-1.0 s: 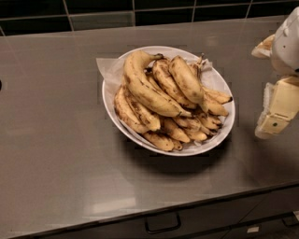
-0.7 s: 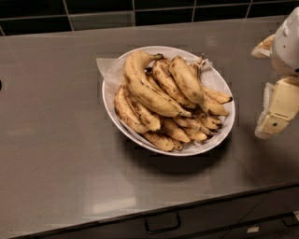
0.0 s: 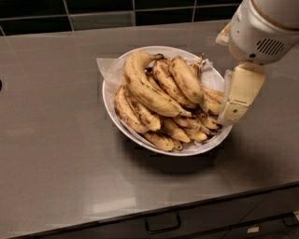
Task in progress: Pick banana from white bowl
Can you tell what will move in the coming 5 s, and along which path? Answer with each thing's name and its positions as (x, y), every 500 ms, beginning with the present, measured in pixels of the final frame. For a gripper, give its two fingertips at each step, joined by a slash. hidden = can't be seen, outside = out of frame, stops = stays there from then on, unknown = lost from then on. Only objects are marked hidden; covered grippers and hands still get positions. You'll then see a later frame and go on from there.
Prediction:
brown-spotted yellow banana: (188, 82) (188, 82) (188, 82) (188, 82) (188, 82) (188, 82) (188, 82) (188, 82) (188, 82) (189, 81) (192, 73)
robot gripper with cream fingers: (223, 123)/(217, 41) (218, 122)/(214, 41) (205, 120)/(208, 42) (196, 112)/(202, 40) (190, 104)/(198, 49) (188, 98)/(197, 58) (187, 98)/(197, 61) (187, 98)/(197, 64) (182, 97)/(193, 70) (184, 96)/(195, 71) (190, 88)/(199, 65)

